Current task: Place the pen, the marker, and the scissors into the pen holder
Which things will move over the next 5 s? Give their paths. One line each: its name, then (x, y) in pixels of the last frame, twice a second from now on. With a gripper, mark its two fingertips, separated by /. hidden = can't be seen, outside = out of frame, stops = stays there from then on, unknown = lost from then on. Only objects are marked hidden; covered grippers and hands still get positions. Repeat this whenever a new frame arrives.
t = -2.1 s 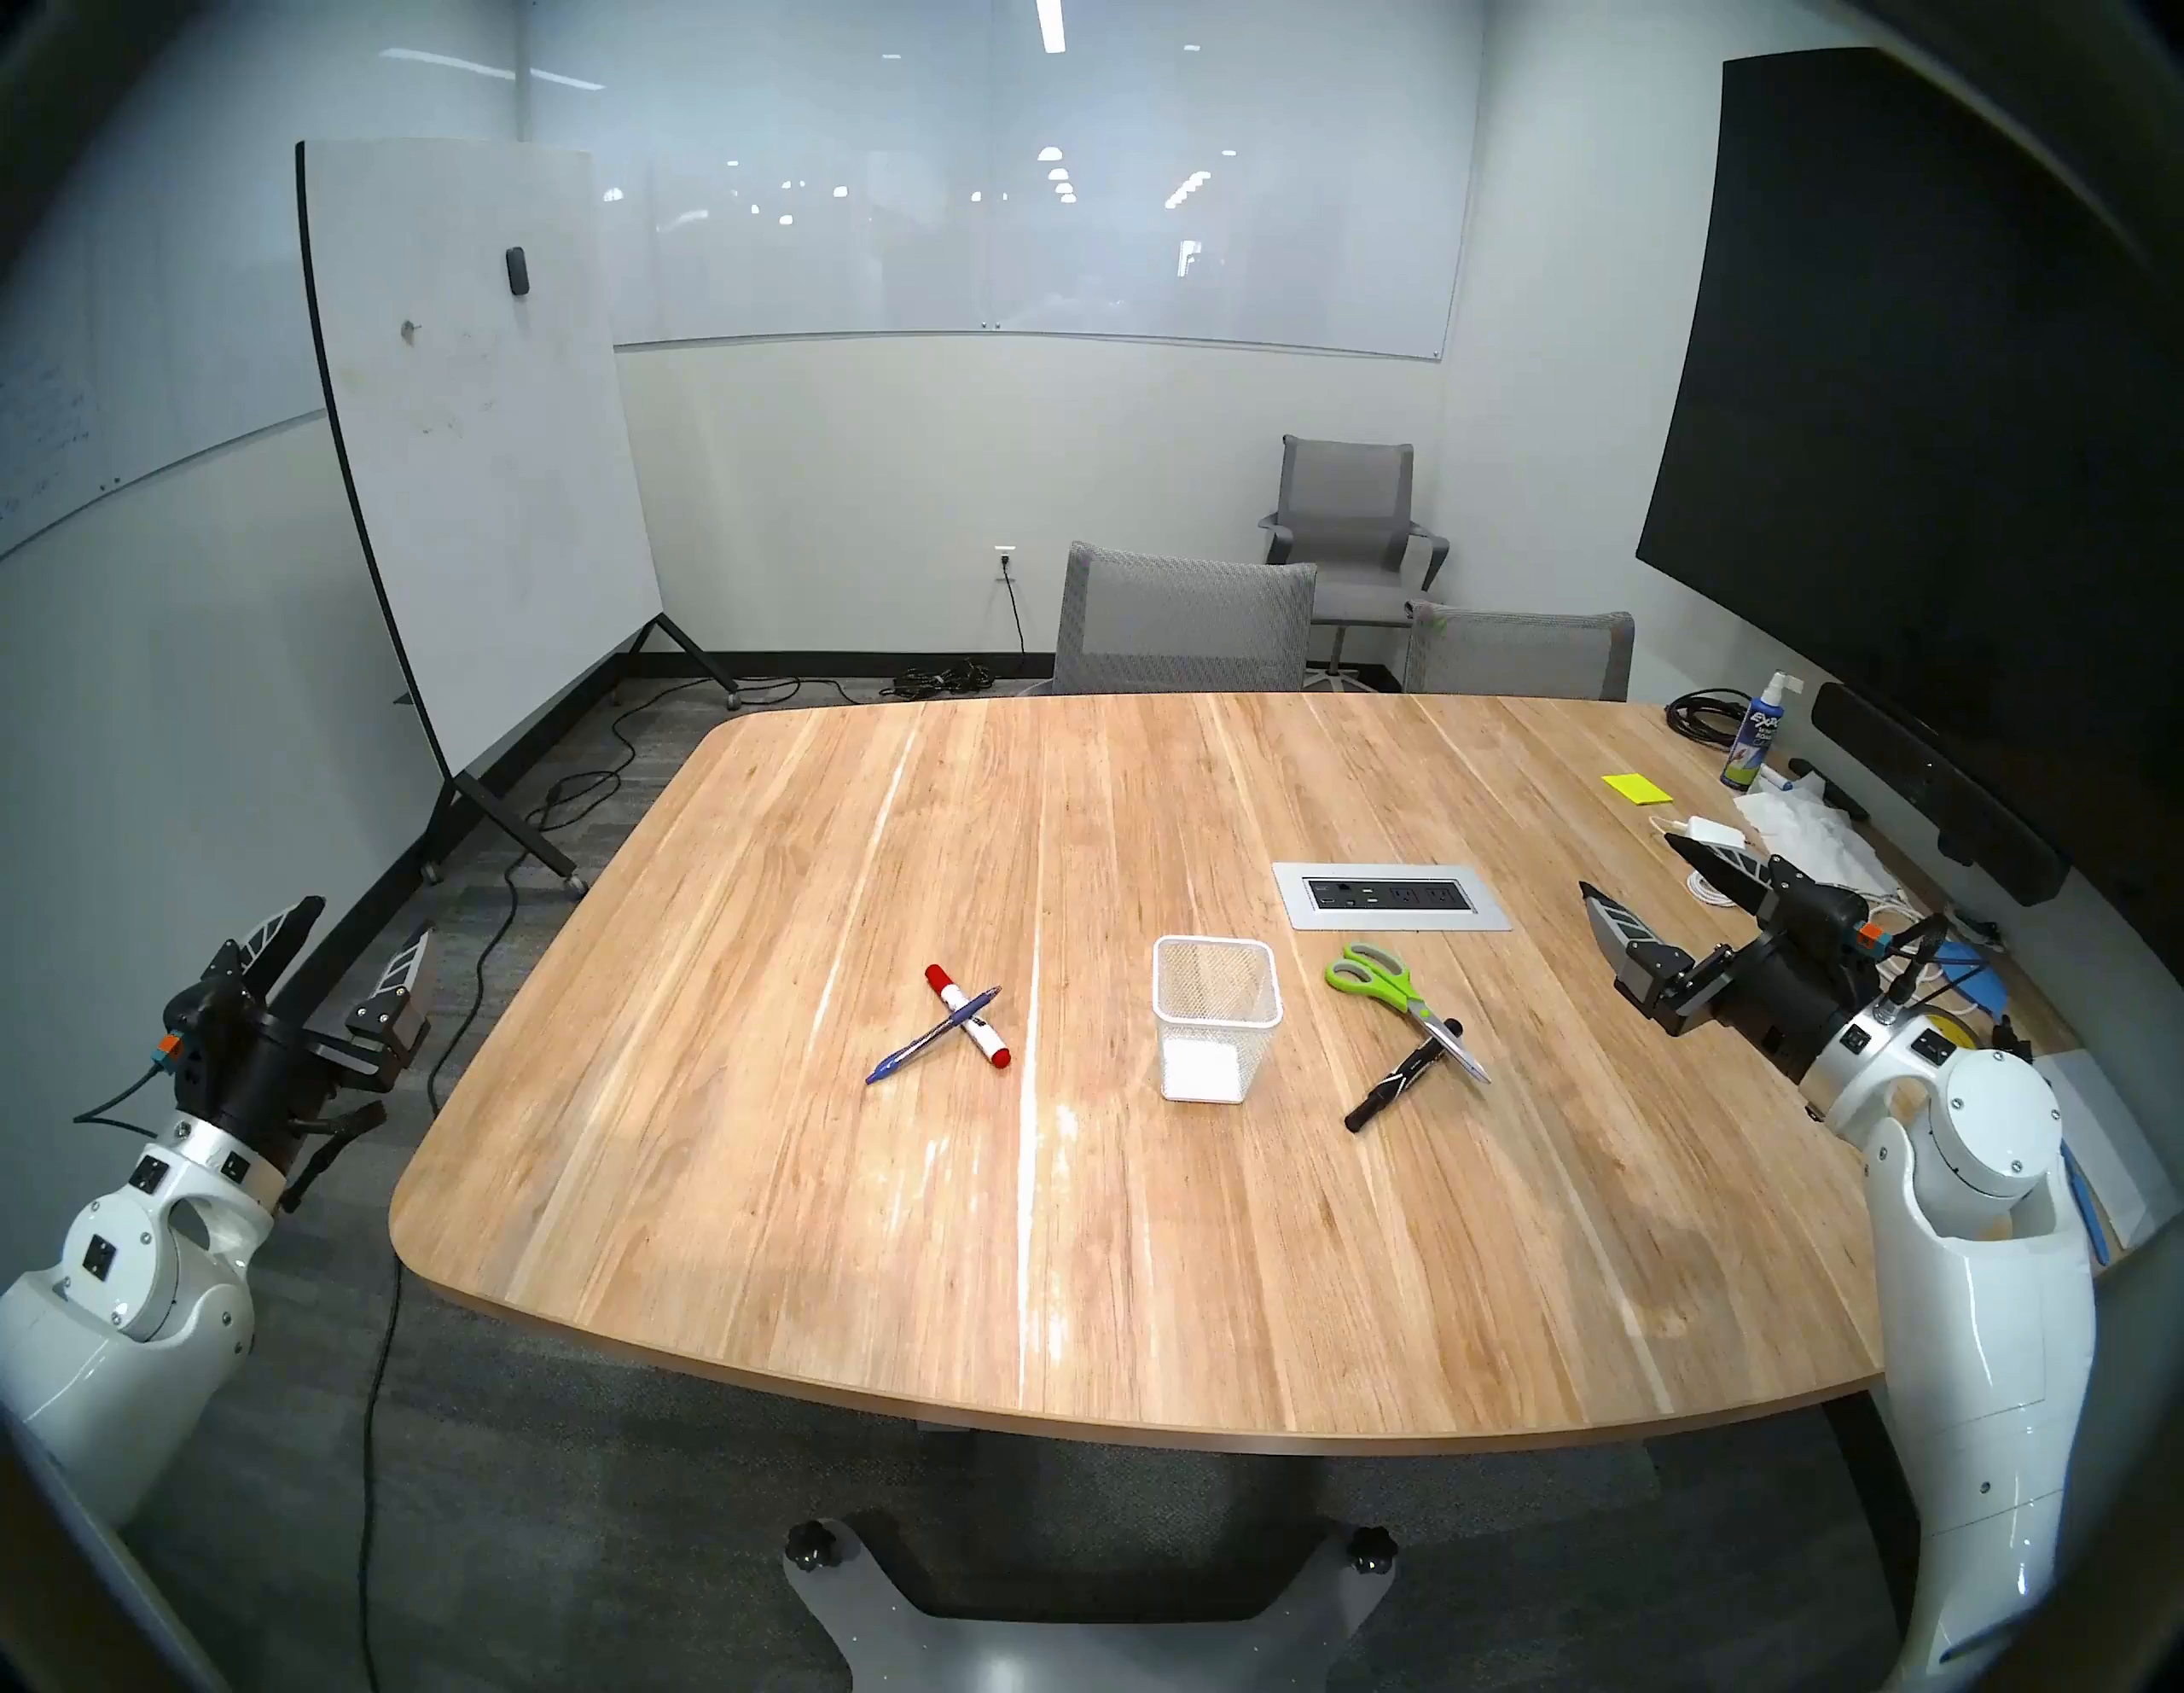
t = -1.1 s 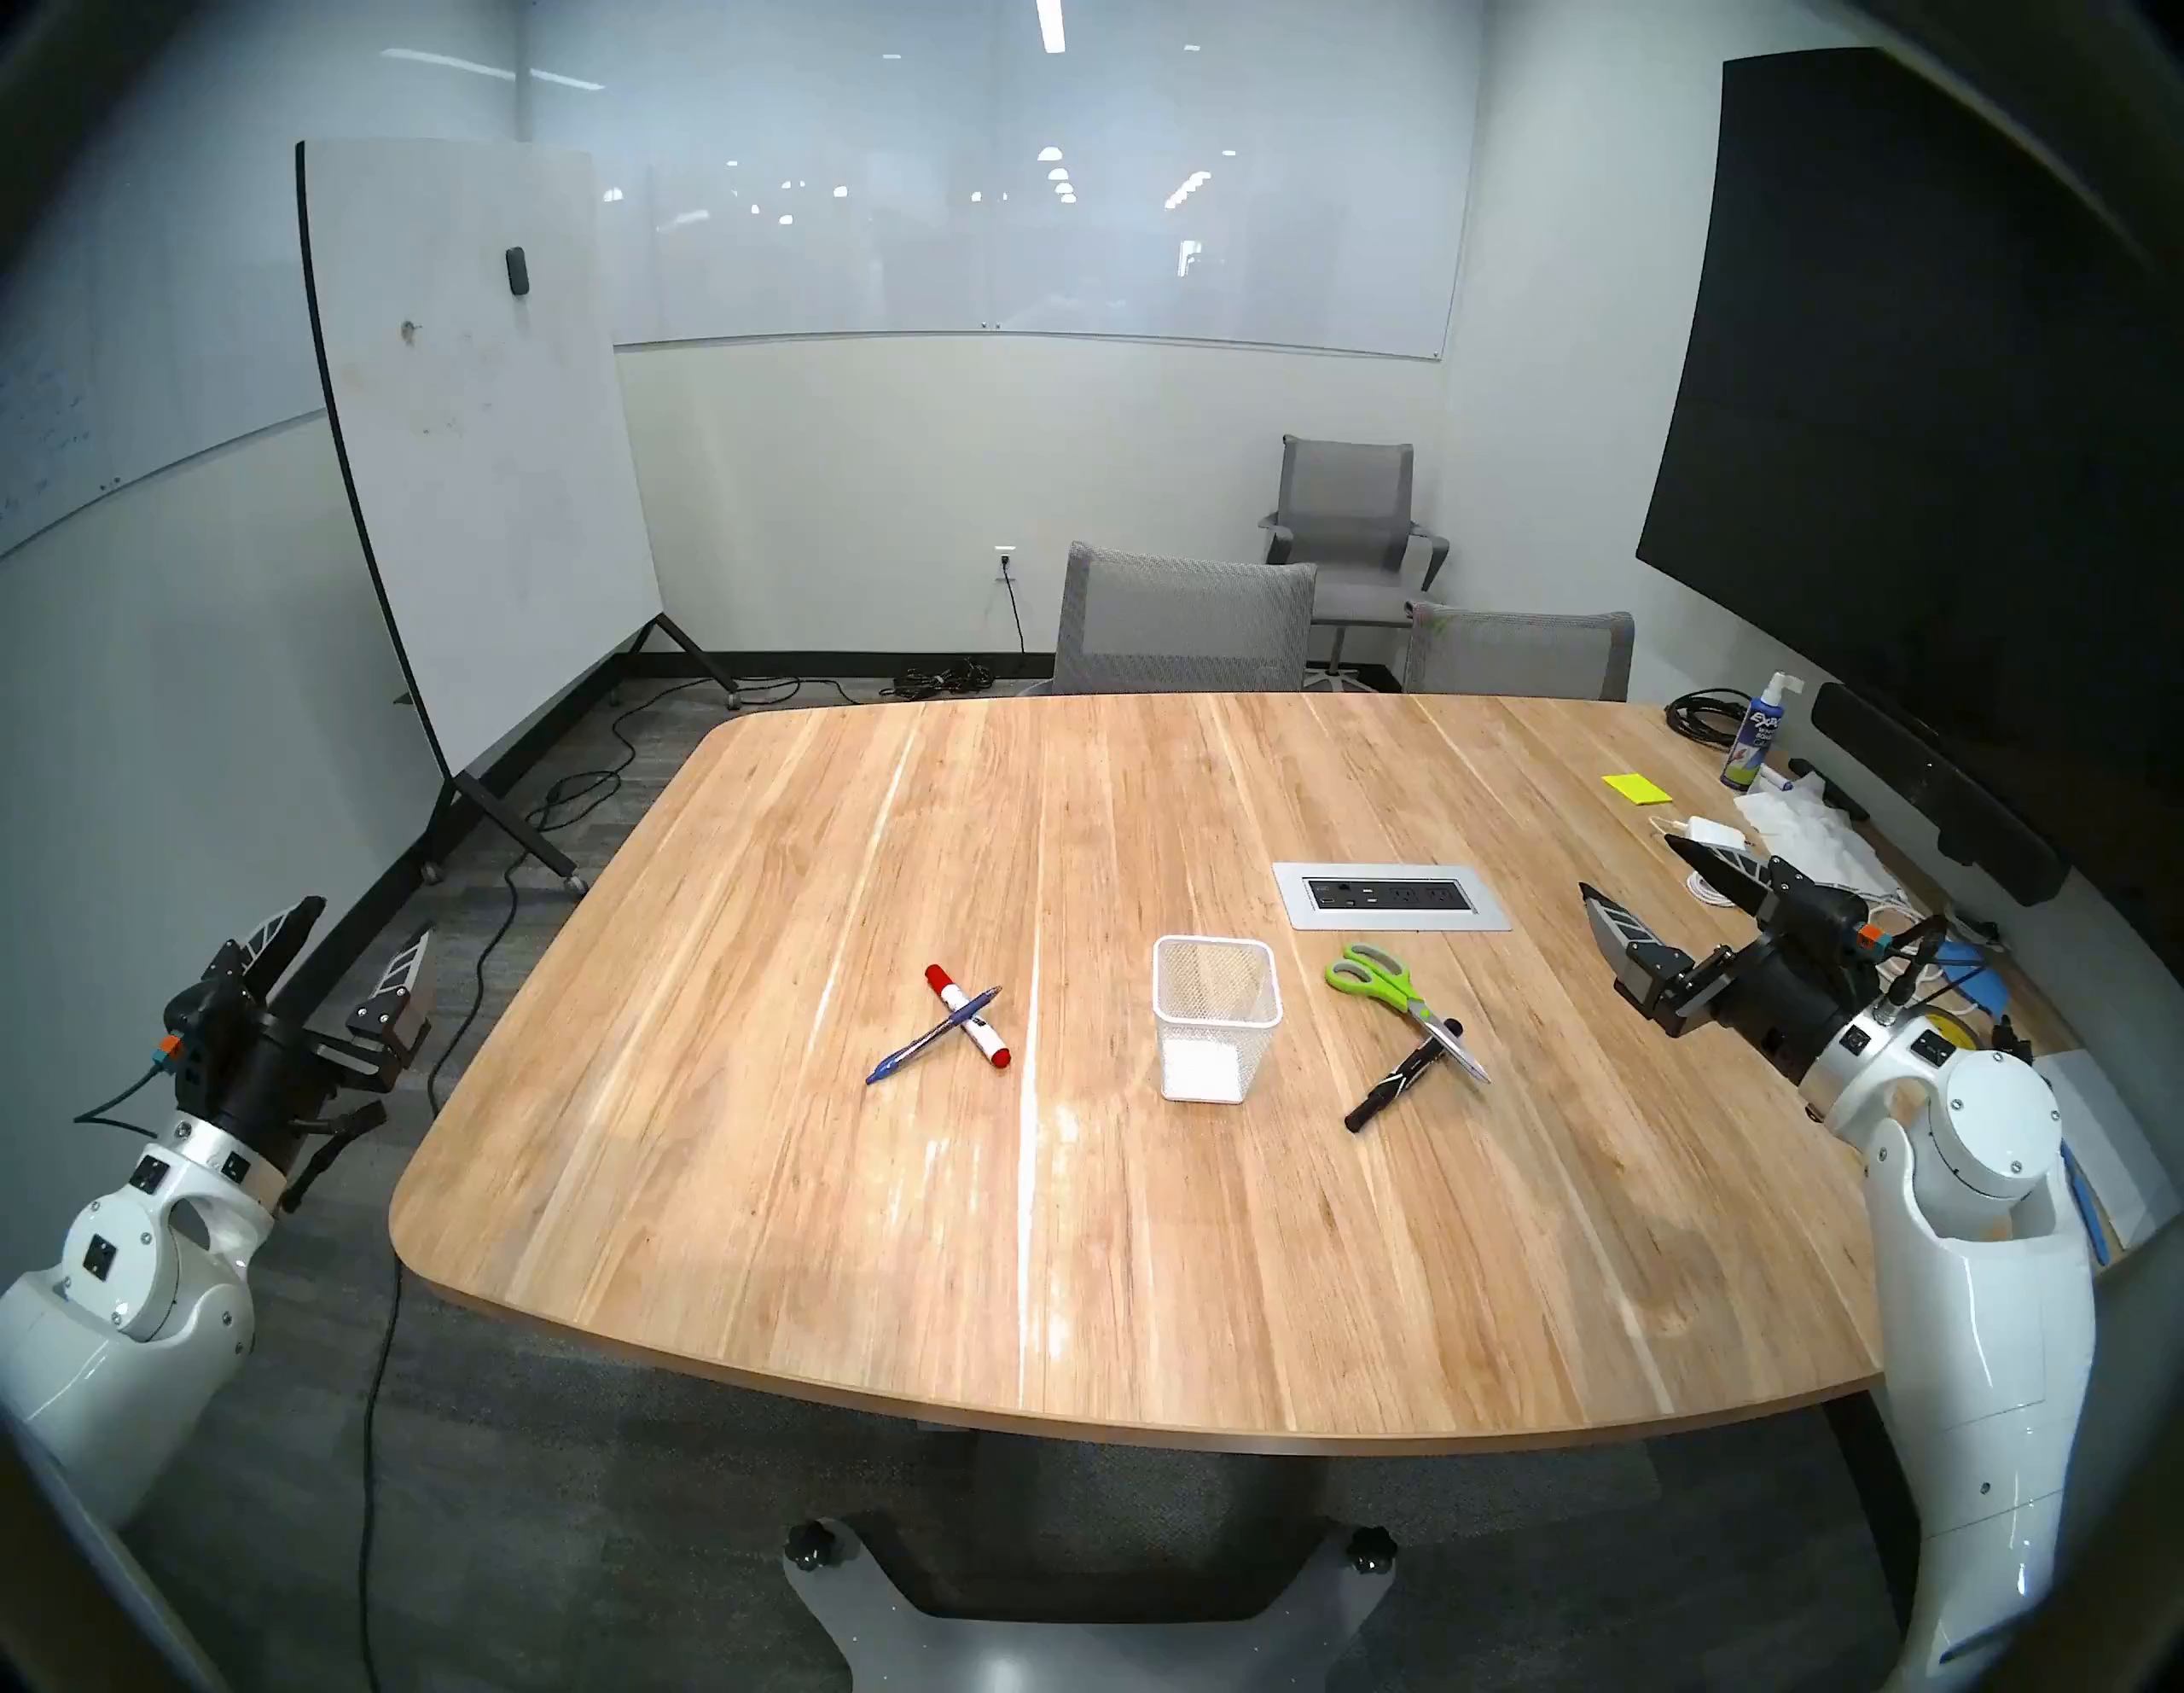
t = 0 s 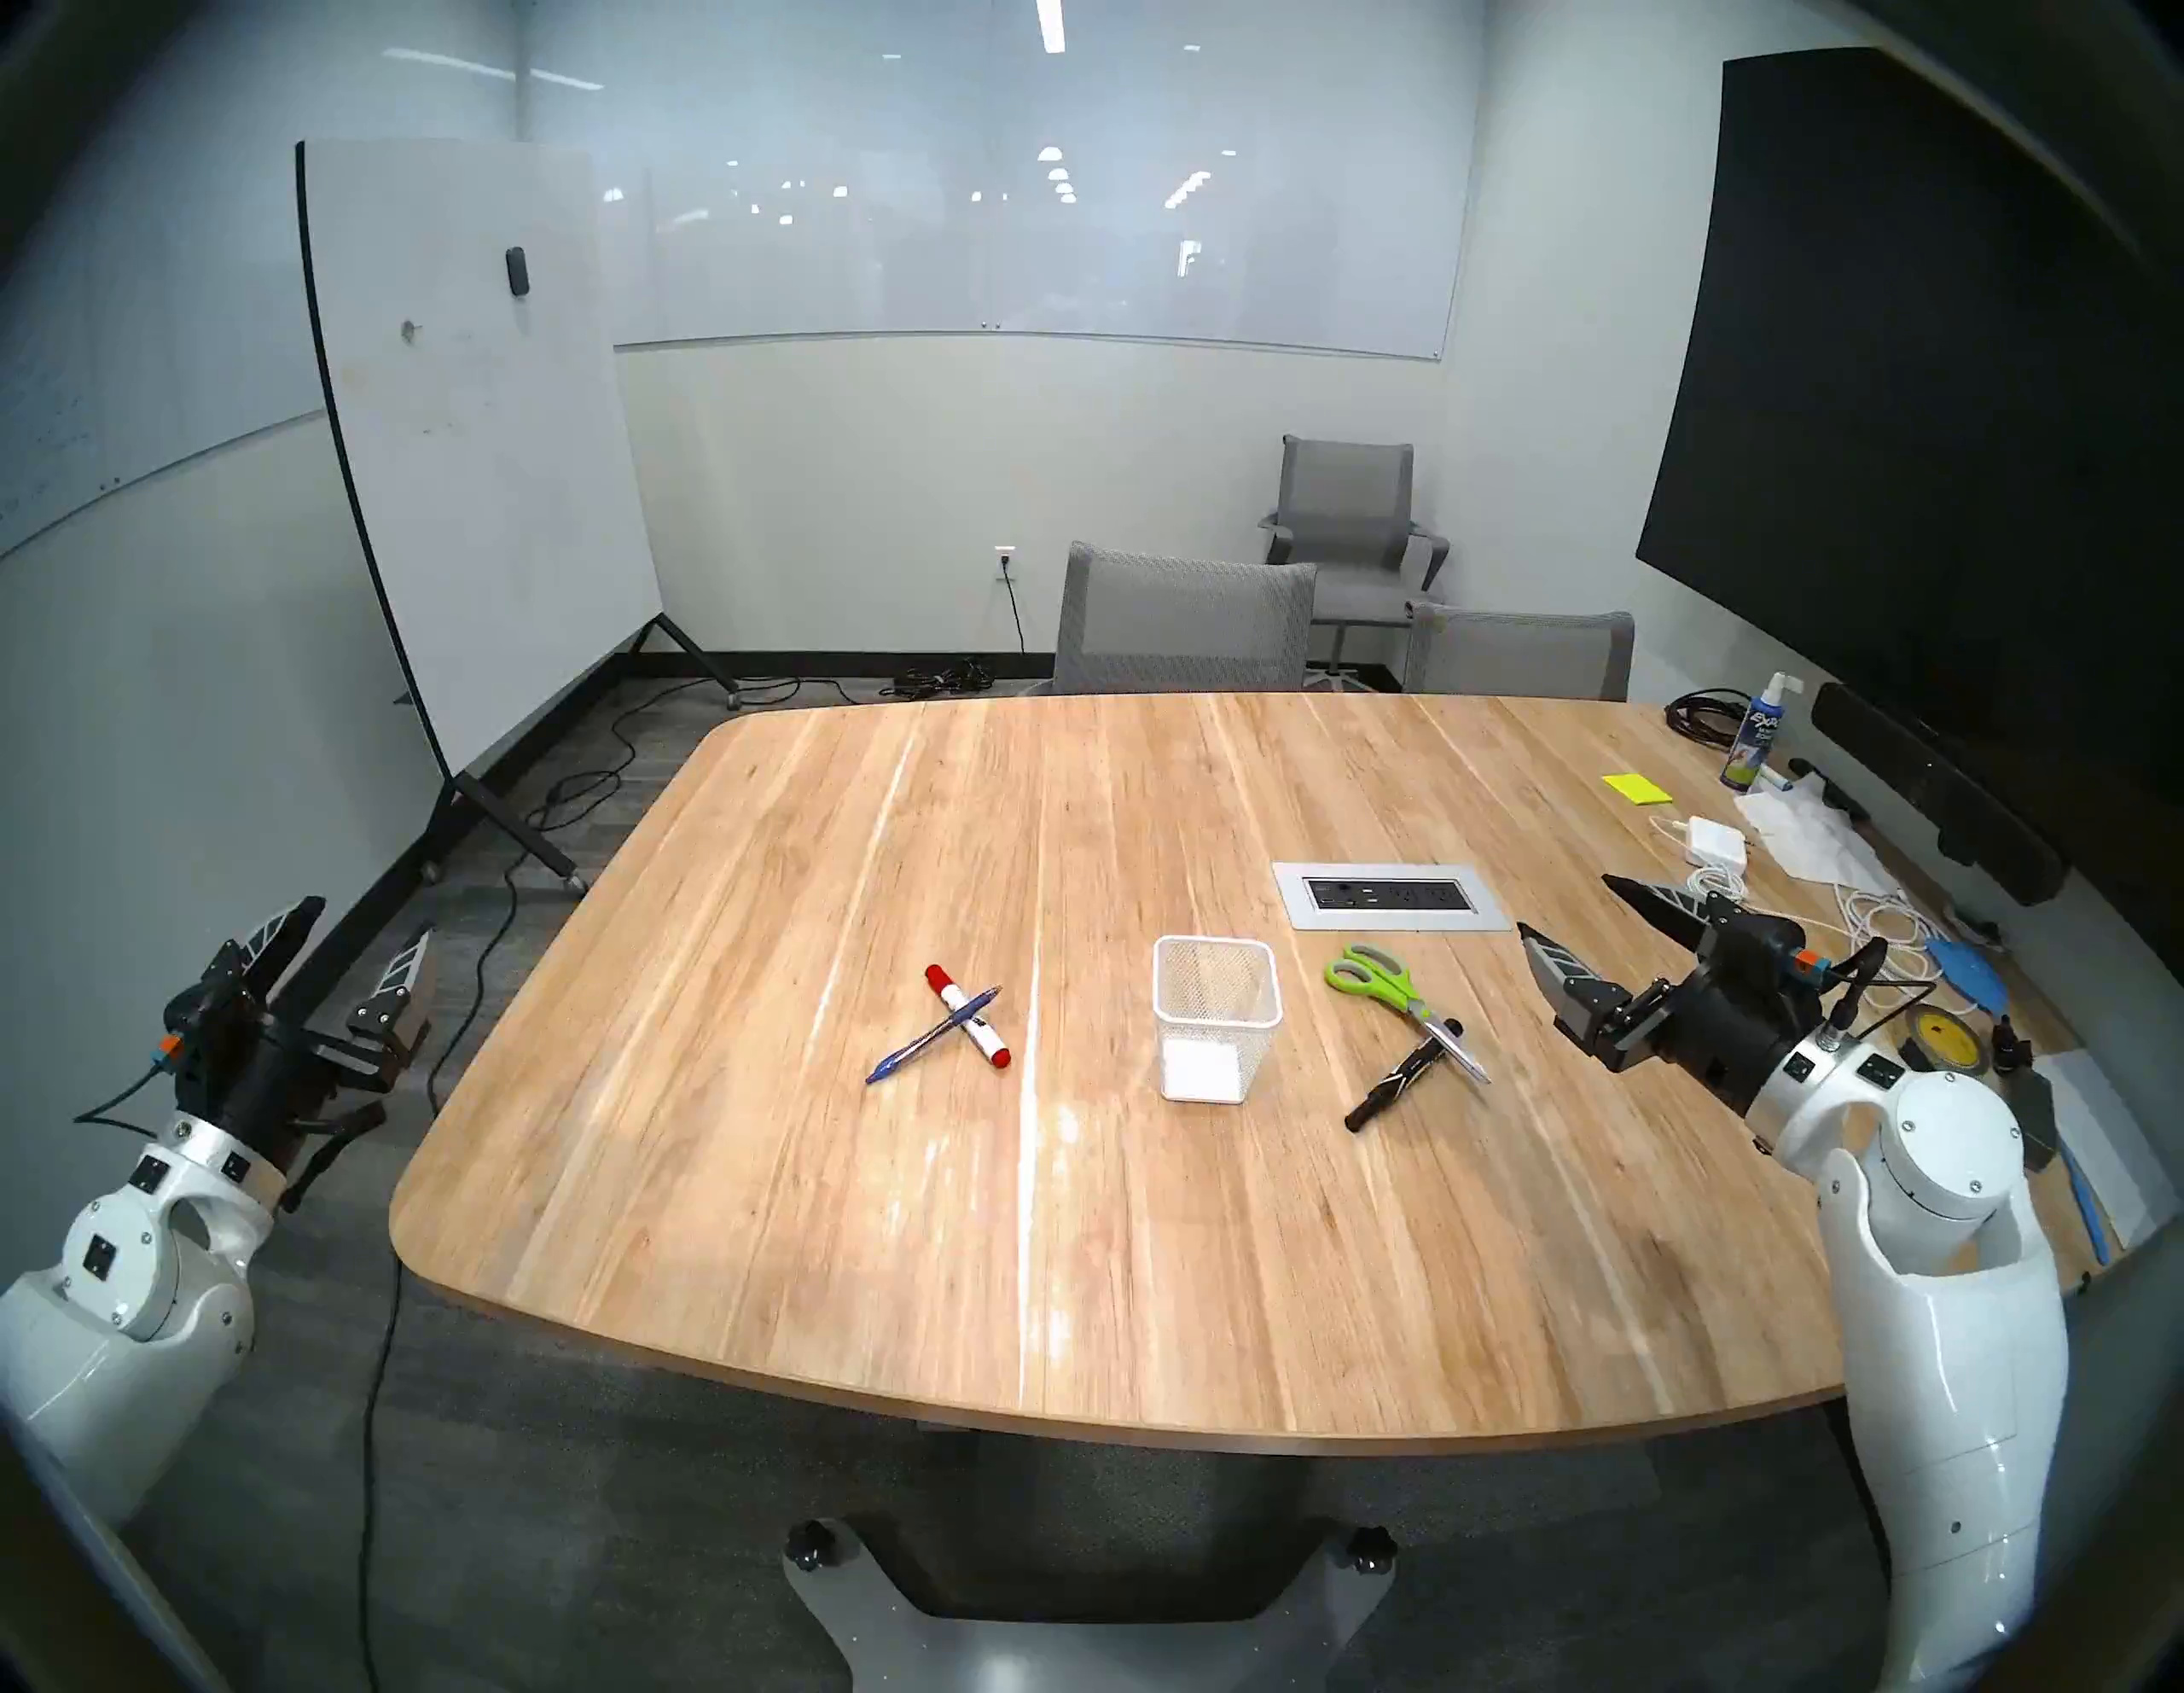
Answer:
robot's right gripper: (1613, 883)/(1529, 928) (1577, 902)/(1495, 947) (1546, 922)/(1467, 965) (1512, 947)/(1437, 991) (1487, 959)/(1416, 1007) (1473, 982)/(1404, 1027) (1455, 986)/(1387, 1027) (1444, 983)/(1379, 1022) (1439, 986)/(1374, 1024) (1431, 989)/(1368, 1026) (1432, 970)/(1368, 1005)

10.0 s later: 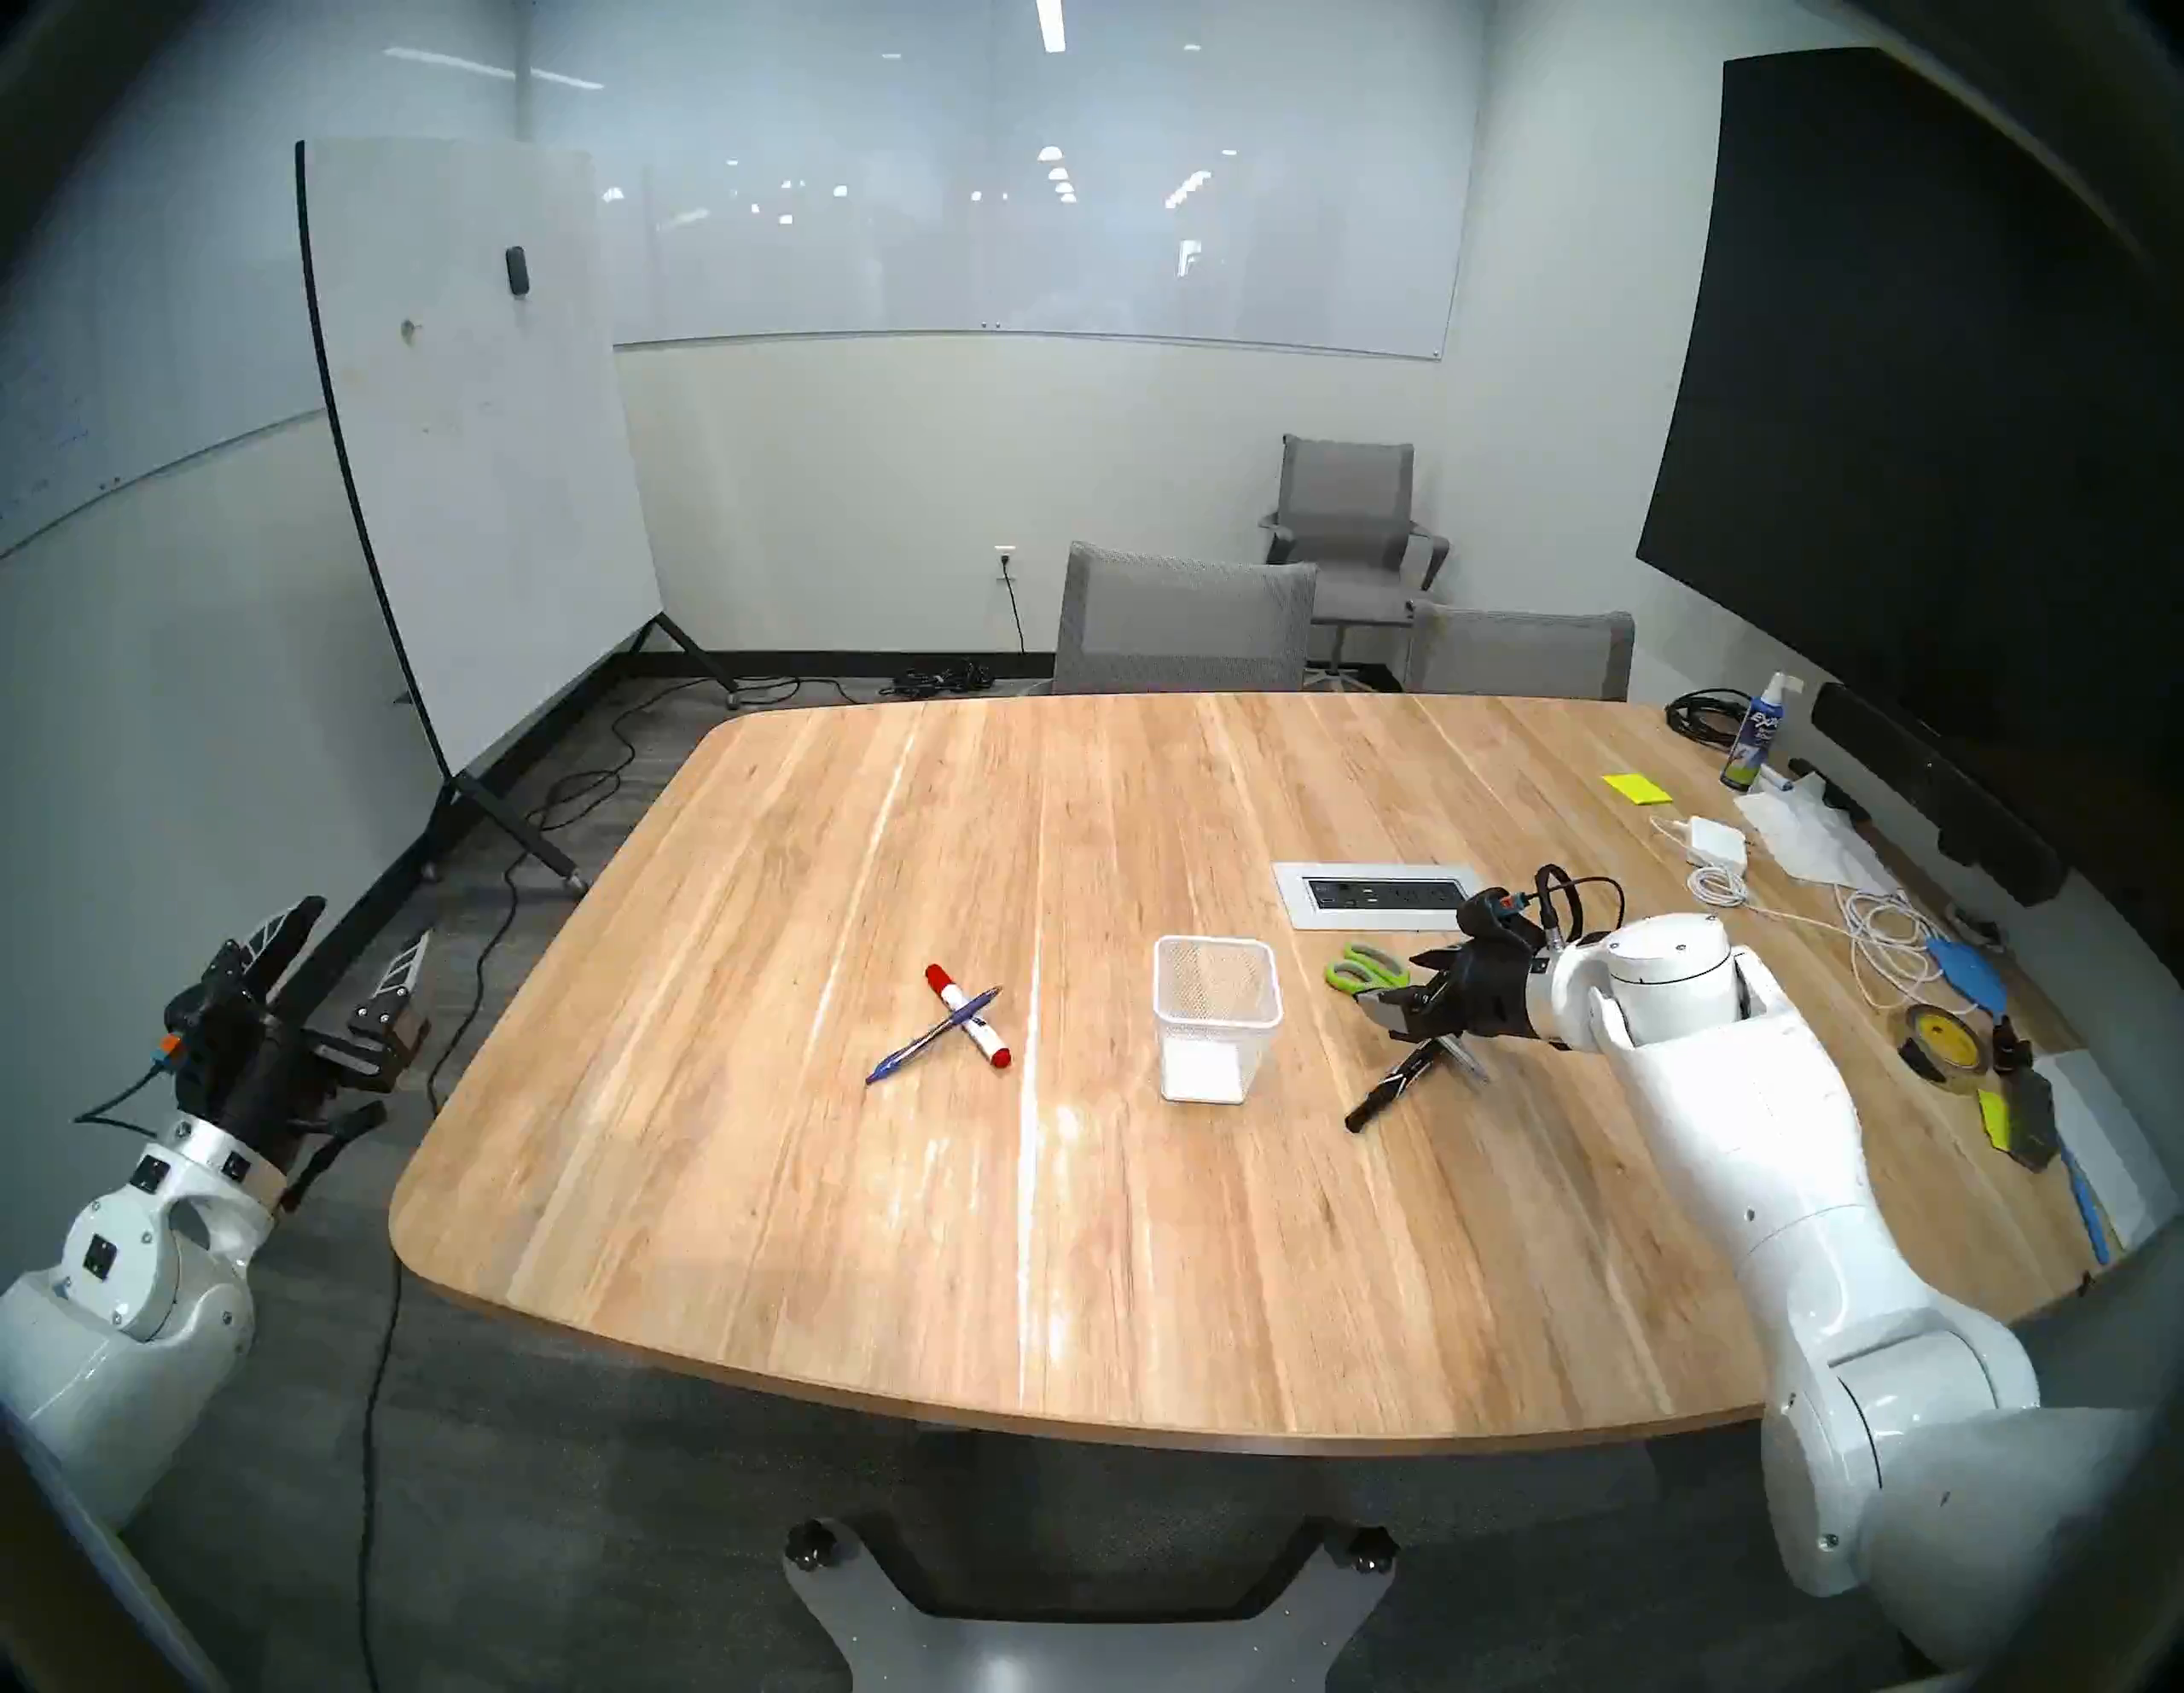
robot's right gripper: (1414, 961)/(1357, 996) (1404, 969)/(1346, 1004) (1380, 975)/(1323, 1010) (1369, 981)/(1311, 1014) stops

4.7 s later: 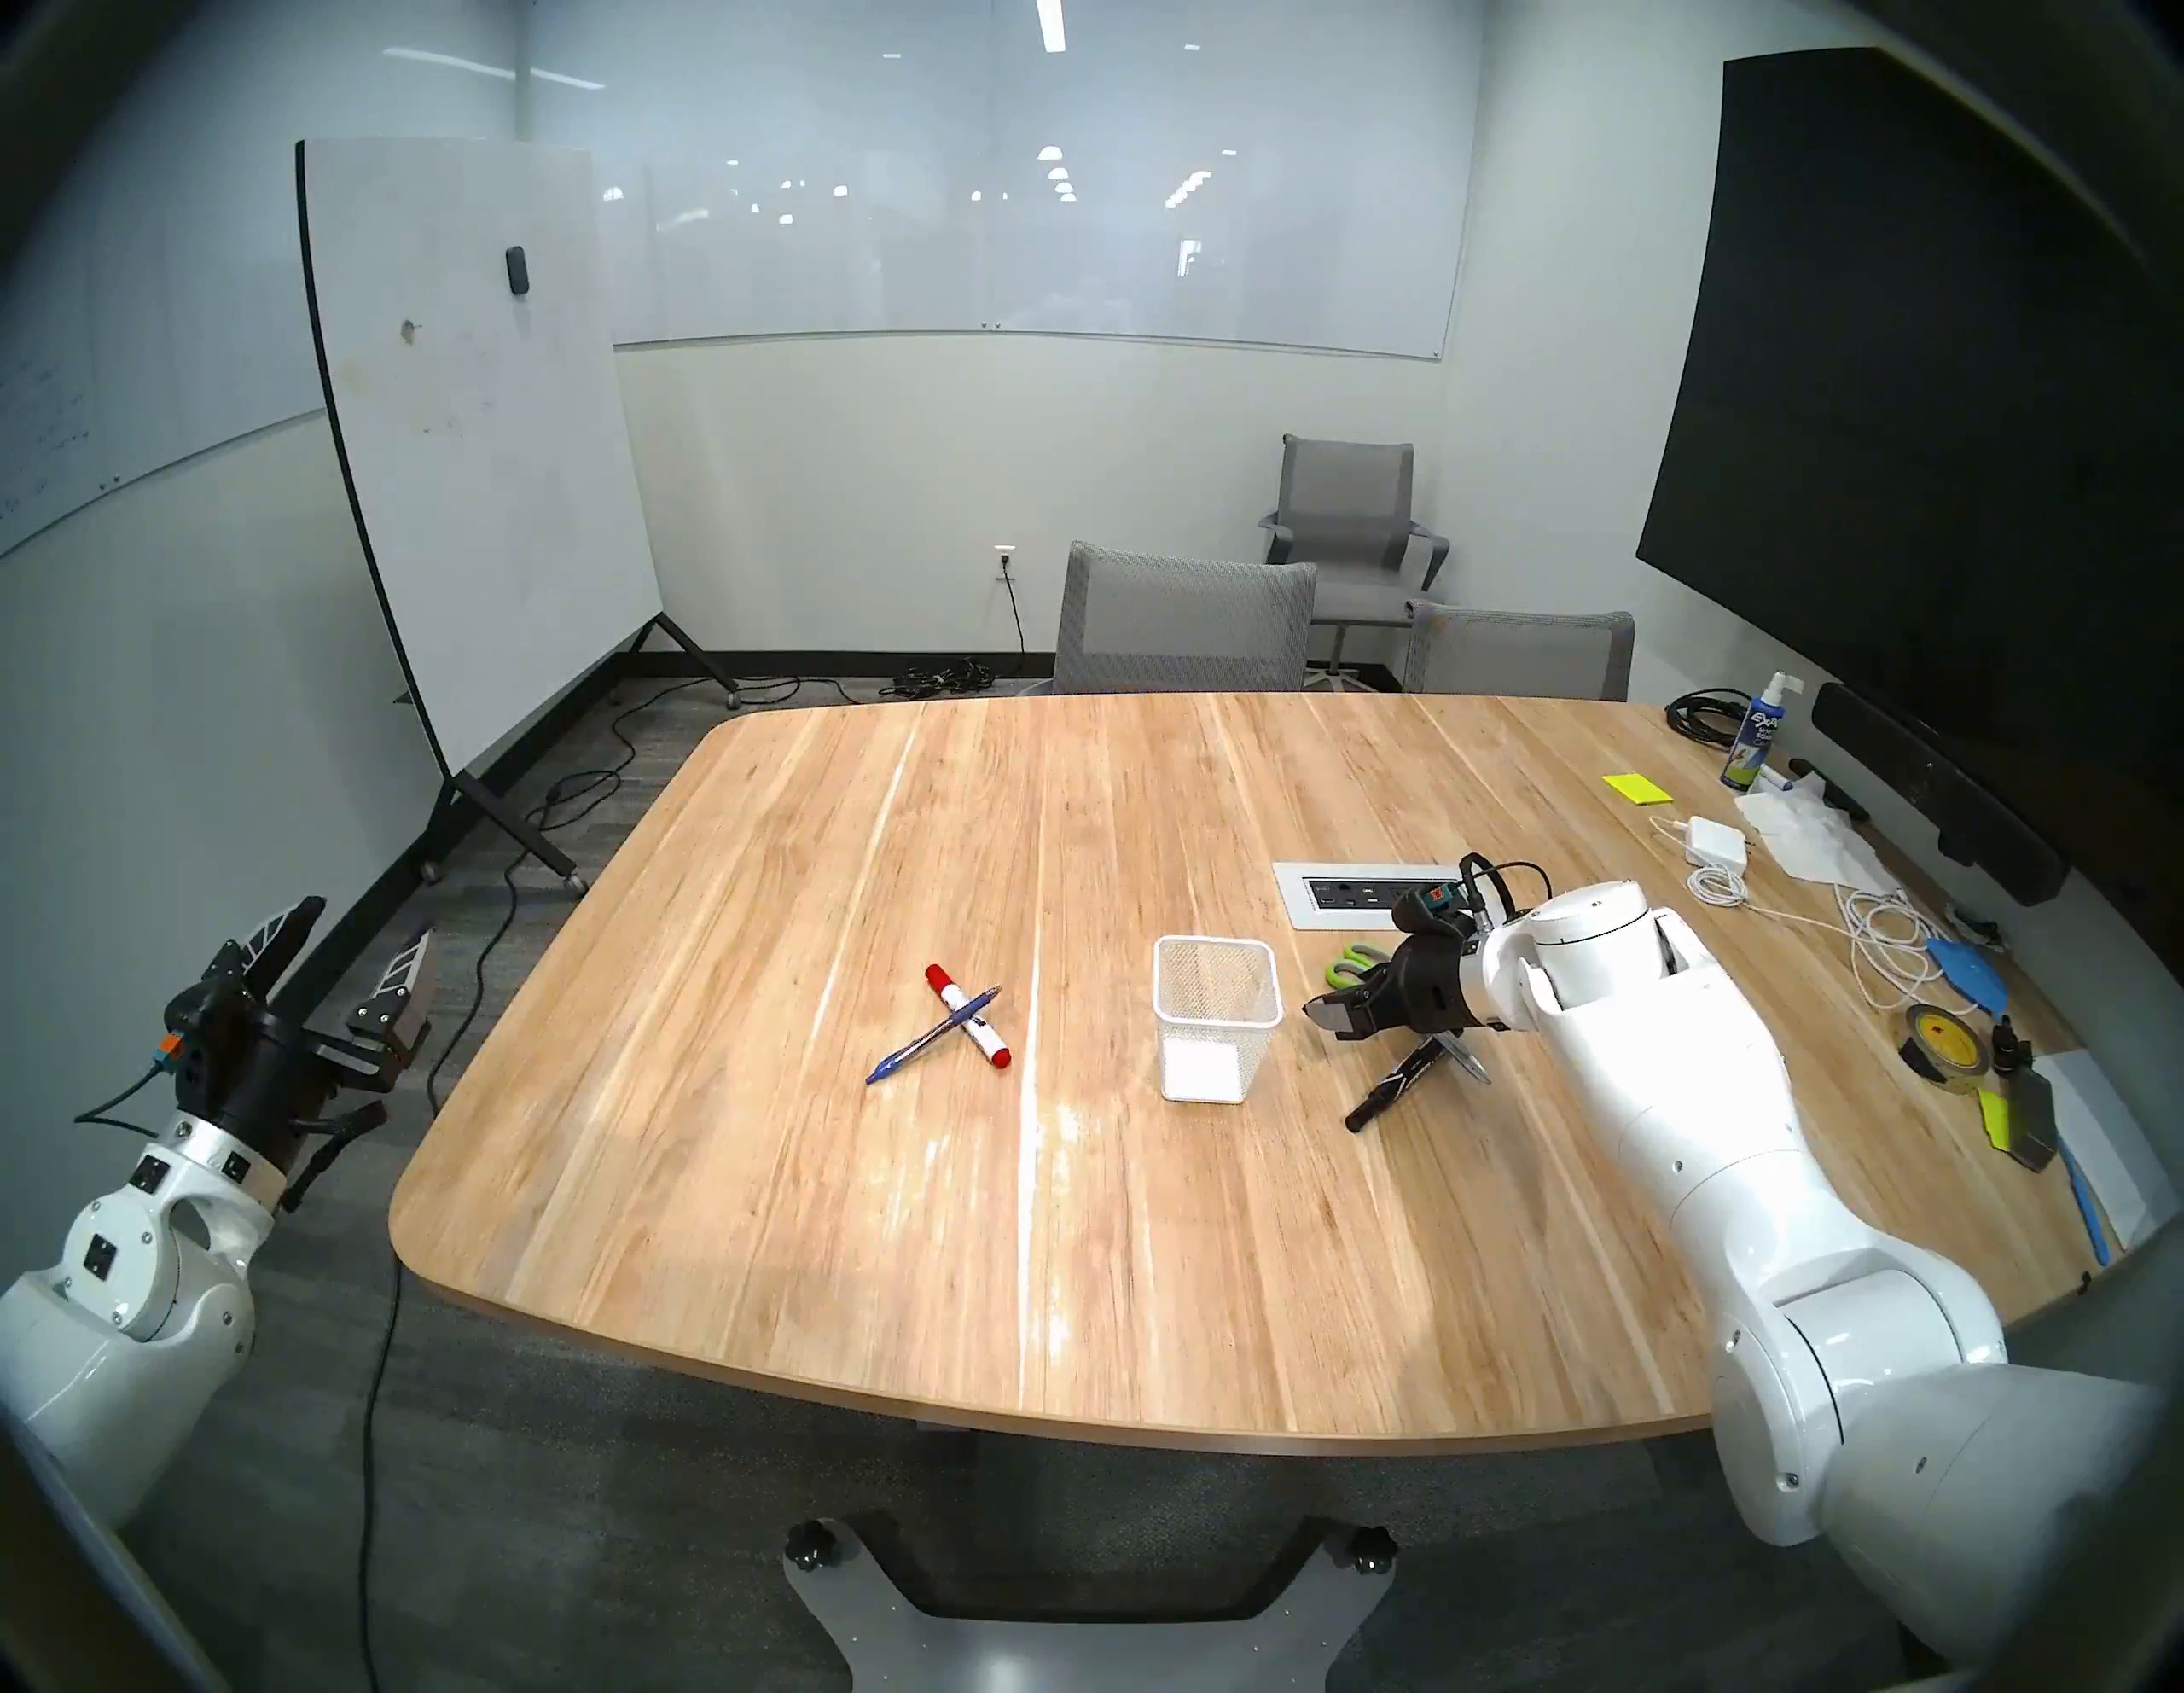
green-handled scissors: (1399, 1003) (1396, 1000) (1386, 993) (1395, 1001) (1408, 1010) (1426, 1027) stops
robot's right gripper: (1362, 977)/(1307, 1008) (1359, 979)/(1302, 1008) (1353, 973)/(1296, 1003) (1354, 977)/(1299, 1008) (1363, 989)/(1311, 1019) (1381, 1013)/(1343, 1035) (1374, 1029)/(1372, 1031) (1377, 1039)/(1375, 1040) (1404, 1022)/(1348, 1059) stops

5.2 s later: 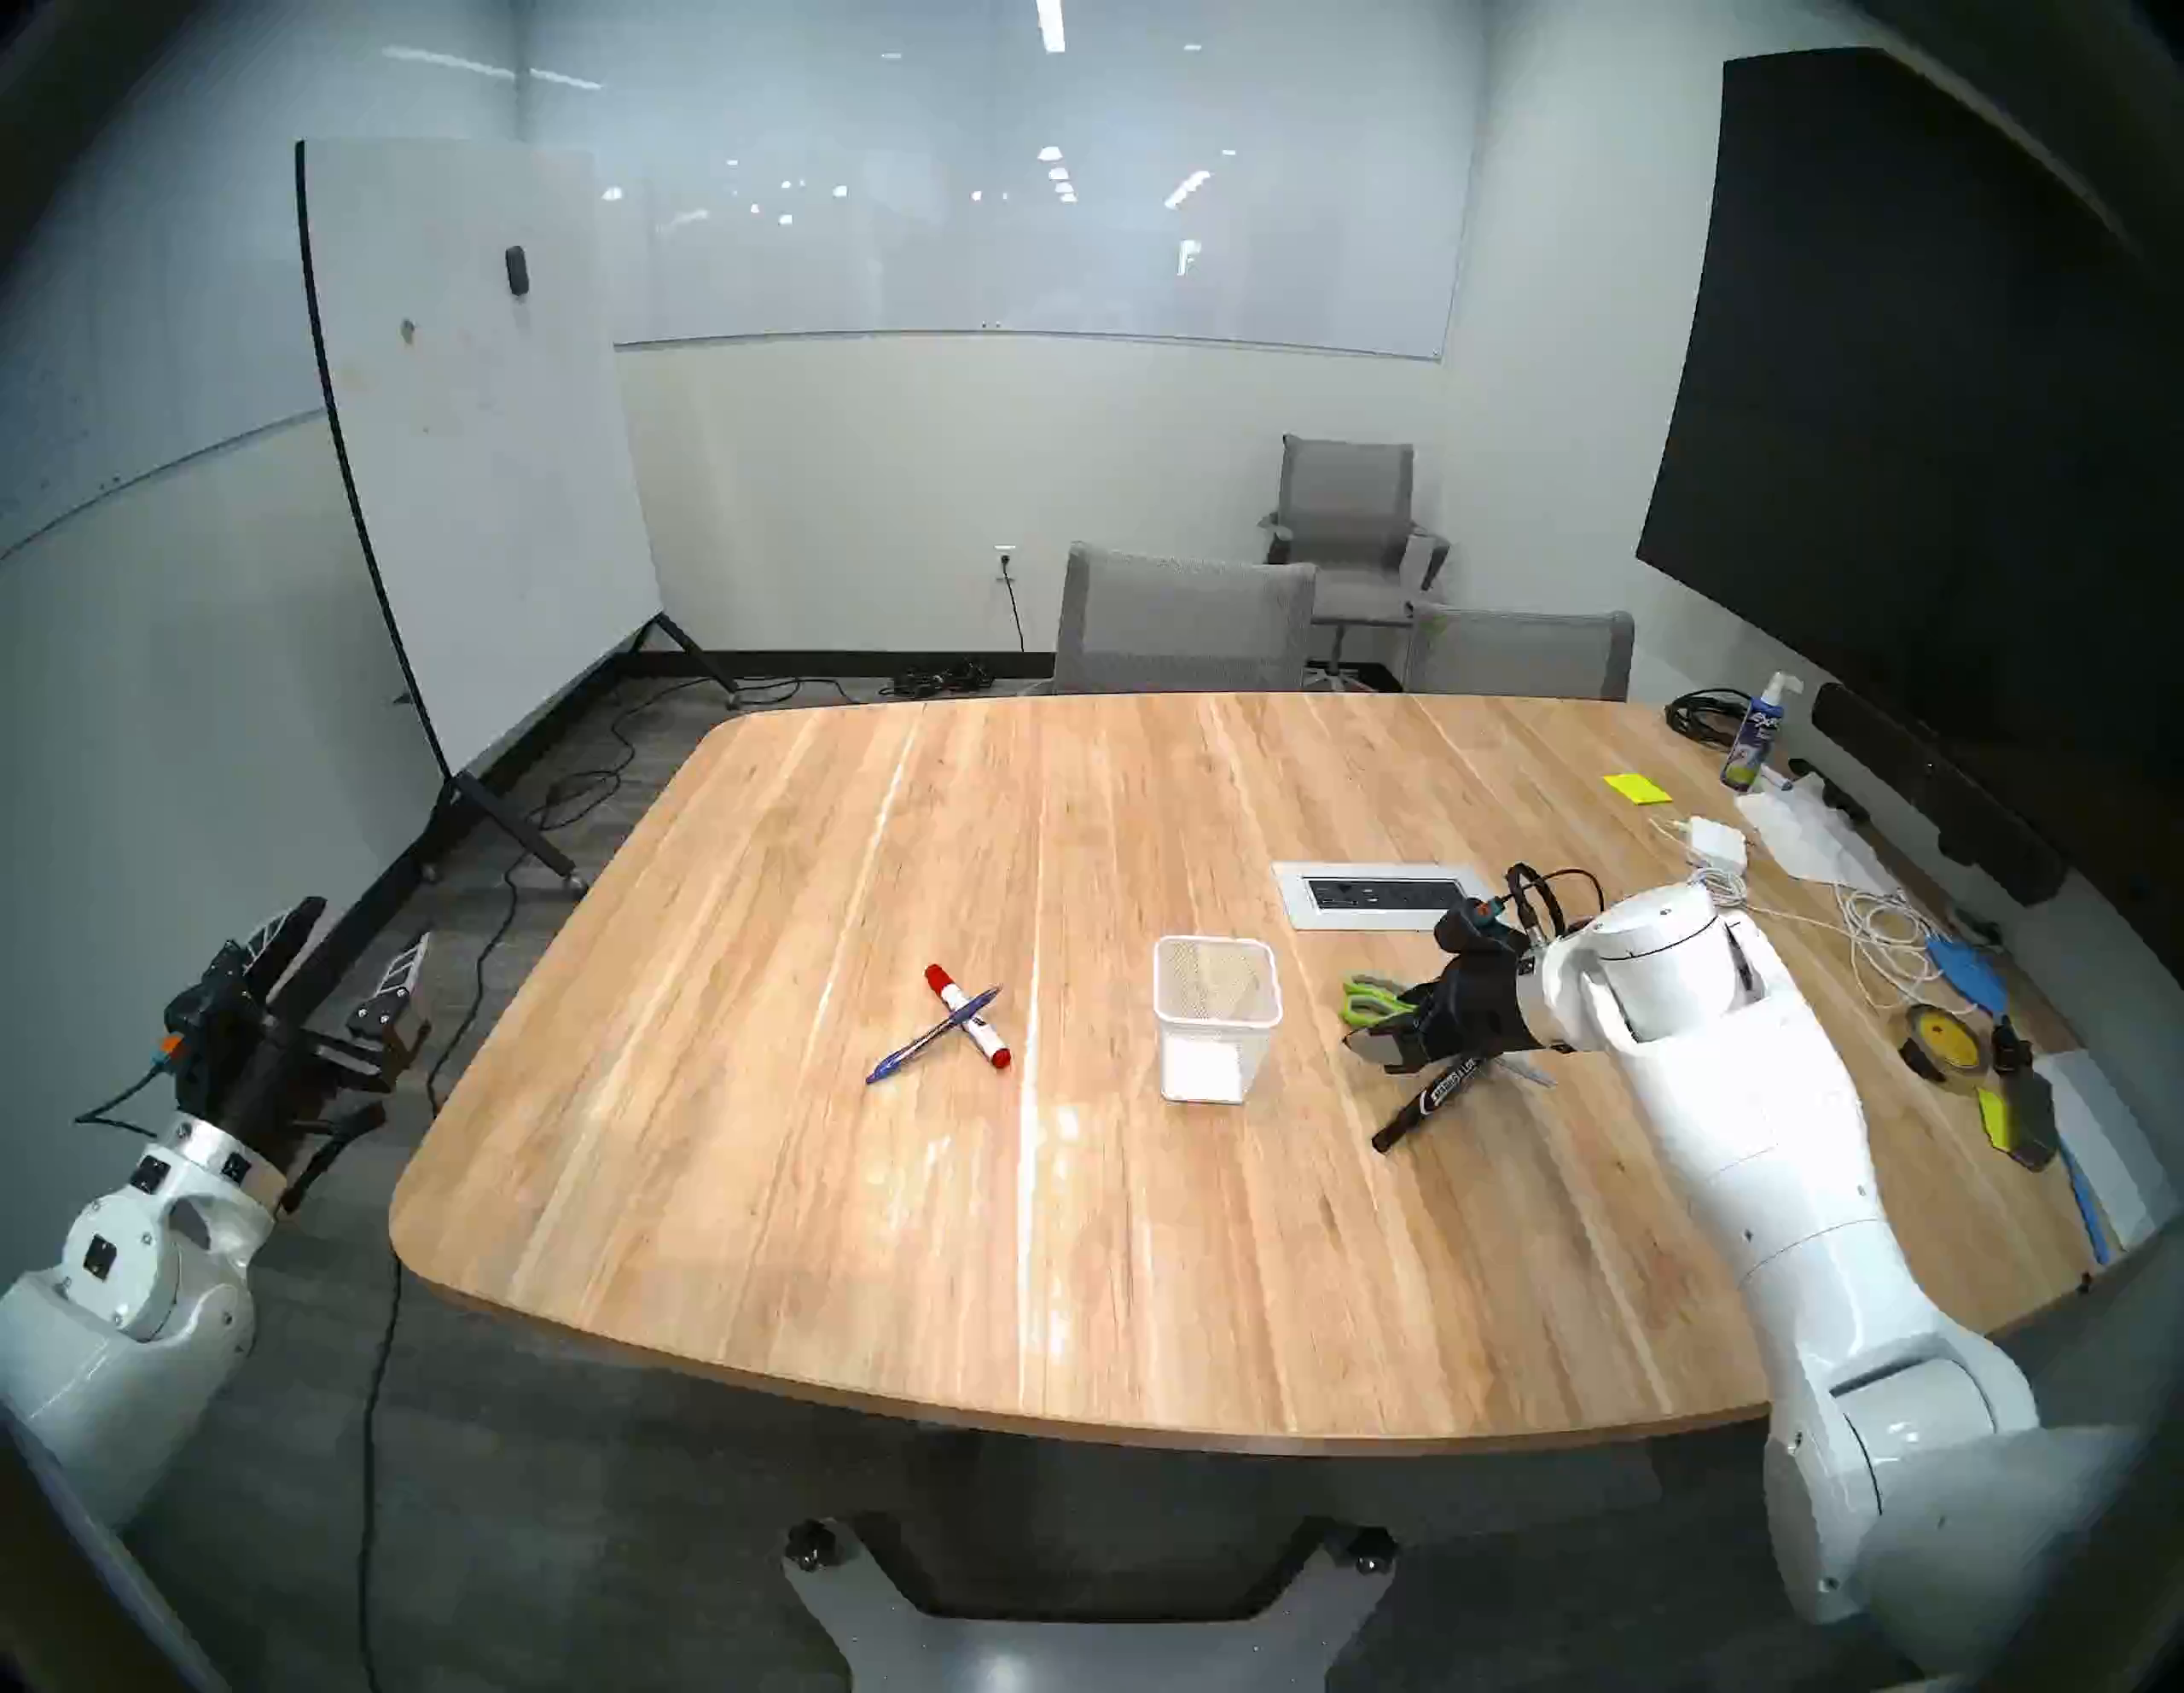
green-handled scissors: (1433, 1024) (1423, 1017) (1420, 1017) (1418, 1016) (1411, 1013) (1407, 1012) (1410, 1018) (1413, 1024) (1387, 1027) stops
robot's right gripper: (1402, 1002)/(1347, 1041) (1393, 991)/(1339, 1029) (1370, 999)/(1315, 1036) (1364, 1006)/(1311, 1042) (1357, 999)/(1304, 1036) (1352, 1002)/(1305, 1050) (1362, 1015)/(1321, 1066) (1362, 1026)/(1328, 1083) (1347, 1061)/(1345, 1064) (1373, 1036)/(1338, 1093) (1389, 989)/(1351, 1042)

